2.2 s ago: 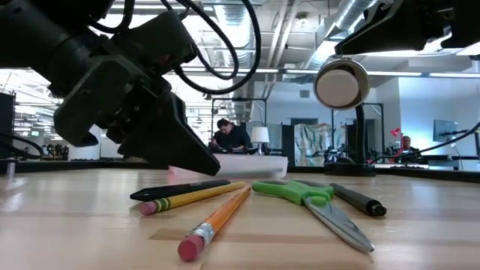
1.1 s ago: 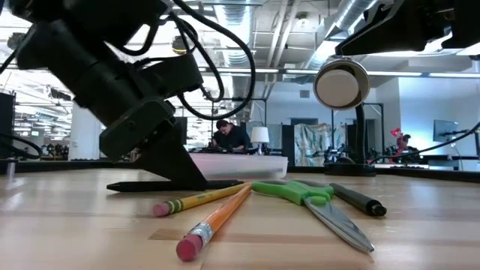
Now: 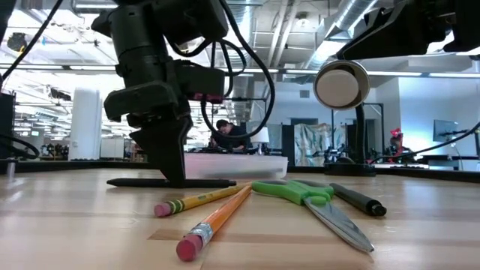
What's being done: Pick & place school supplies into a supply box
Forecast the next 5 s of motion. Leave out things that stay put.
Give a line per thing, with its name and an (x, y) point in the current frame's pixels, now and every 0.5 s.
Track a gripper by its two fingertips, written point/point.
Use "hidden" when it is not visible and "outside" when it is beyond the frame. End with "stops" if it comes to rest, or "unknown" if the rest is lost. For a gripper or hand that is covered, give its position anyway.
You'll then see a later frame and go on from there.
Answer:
black pen: (172, 183) (163, 177) (184, 133) (199, 147) (215, 161) (227, 173) stops
black click pen: (358, 200) (358, 200) (358, 200) (358, 200) (358, 200) (358, 200) (358, 200) (358, 200) (358, 200) (352, 198) (341, 196)
robot's left gripper: (163, 200)/(162, 201) (167, 180)/(166, 180) (199, 136)/(199, 137) (223, 141)/(223, 142) (225, 141)/(227, 143) (223, 127)/(226, 132) (218, 96)/(218, 101) (195, 87)/(191, 87) (187, 70)/(180, 69) (185, 70)/(177, 68) (183, 73)/(176, 72)
robot's right gripper: (344, 56)/(337, 56) (344, 57)/(337, 56) (344, 58)/(338, 57) (346, 61)/(339, 61) (347, 66)/(341, 65) (347, 68)/(341, 67) (355, 85)/(350, 87) (349, 127)/(337, 125) (347, 181)/(329, 176) (351, 191)/(332, 185) (355, 198)/(337, 192)

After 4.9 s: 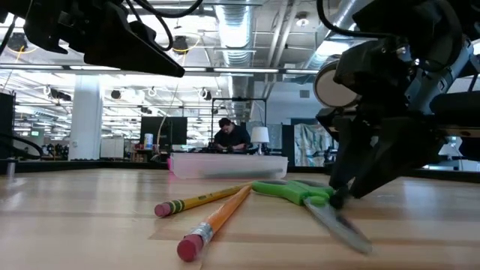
black click pen: (341, 196) (343, 195) (357, 196) (370, 198) (379, 199) (377, 198) (381, 197) (399, 195) (408, 193) (381, 174) (337, 143)
green-handled scissors: (312, 206) (289, 202) (289, 202) (289, 202) (289, 202) (289, 202) (285, 199) stops
robot's right gripper: (352, 196)/(334, 190) (376, 206)/(358, 202) (425, 190)/(403, 188) (389, 169)/(370, 169) (384, 178)/(364, 177) (394, 209)/(376, 205) (388, 210)/(386, 209) (407, 207)/(406, 207) (414, 197)/(413, 197) (402, 194)/(400, 194) (362, 151)/(361, 151)

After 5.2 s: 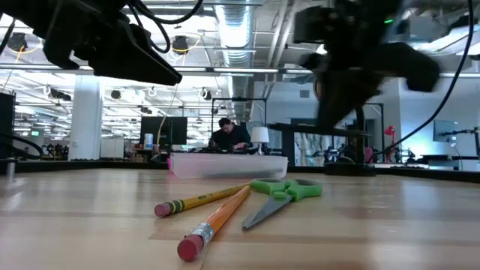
black click pen: (319, 130) (253, 119) (238, 127) (239, 144) (240, 163) (240, 167) stops
yellow pencil: (203, 199) (203, 199) (203, 199) (203, 199) (203, 199) (203, 199) (203, 199) (203, 199) (203, 199) (203, 199) (187, 196)
robot's left gripper: (181, 79)/(176, 81) (166, 74)/(167, 82) (155, 62)/(156, 71) (155, 63)/(156, 73) (155, 66)/(155, 75) (178, 68)/(169, 64) (236, 104)/(230, 101) (249, 152)/(244, 162) (246, 156)/(240, 165) (234, 168)/(226, 179) (238, 178)/(233, 188)
robot's right gripper: (323, 134)/(322, 133) (245, 112)/(245, 111) (234, 130)/(234, 129) (234, 138)/(235, 136) (236, 120)/(237, 117) (283, 94)/(280, 92) (325, 78)/(322, 76) (343, 68)/(339, 65) stops

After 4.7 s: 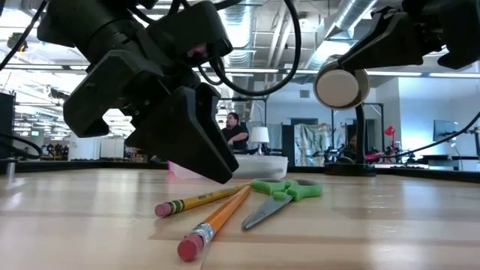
yellow pencil: (203, 199) (175, 194) (148, 190) (124, 186) (119, 185) (116, 184) (116, 184) (120, 183) (131, 184) (133, 184) (145, 184)
orange pencil: (215, 223) (220, 224) (225, 225) (229, 227) stops
robot's left gripper: (234, 169)/(227, 178) (240, 184)/(235, 196) (233, 166)/(232, 179) (162, 173)/(165, 184) (140, 178)/(143, 190) (135, 193)/(136, 200) (128, 195)/(119, 200) (100, 195)/(91, 198) (103, 197)/(99, 198) (113, 198)/(111, 199) (124, 187)/(123, 188)

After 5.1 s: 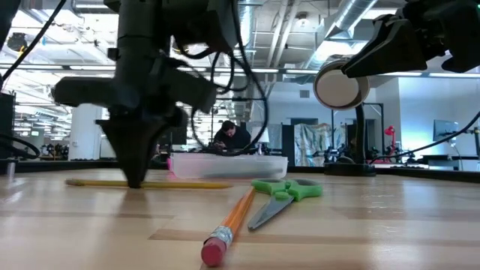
yellow pencil: (149, 184) (168, 163) (223, 107) (227, 130) (226, 146) (224, 160) (225, 169) stops
robot's left gripper: (133, 186)/(132, 187) (150, 166)/(150, 166) (211, 110)/(211, 110) (234, 123)/(234, 123) (217, 148)/(217, 149) (216, 147)/(216, 149) (214, 127)/(213, 130) (237, 80)/(230, 80) (197, 142)/(184, 151) (173, 91)/(163, 96) (143, 43)/(131, 46)
robot's right gripper: (347, 74)/(342, 71) (347, 74)/(342, 71) (347, 74)/(342, 71) (347, 75)/(343, 72) (350, 80)/(345, 76) (349, 80)/(345, 76) (349, 81)/(345, 78) (350, 80)/(342, 81) (320, 129)/(306, 124) (275, 166)/(266, 160) (267, 167)/(259, 162)

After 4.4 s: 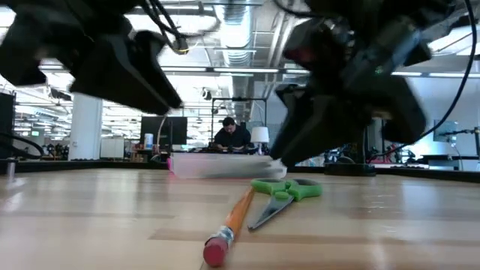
orange pencil: (230, 227) (230, 227) (230, 227) (230, 227) (61, 198) (21, 186) hidden hidden hidden hidden hidden
green-handled scissors: (283, 198) (281, 197) (278, 196) (275, 196) (273, 190) (284, 188) (283, 188) (283, 188) stops
robot's left gripper: (182, 109)/(171, 115) (145, 46)/(132, 49) (144, 42)/(131, 46) (143, 43)/(131, 46) (142, 45)/(130, 49) (106, 127)/(99, 127) (39, 182)/(36, 188) (19, 136)/outside outside outside outside
robot's right gripper: (283, 161)/(273, 156) (267, 166)/(259, 161) (273, 170)/(264, 166) (281, 186)/(271, 185) (298, 187)/(290, 187) (308, 184)/(301, 184) (306, 183)/(300, 183) (305, 183)/(299, 182) (299, 179)/(293, 179) stops

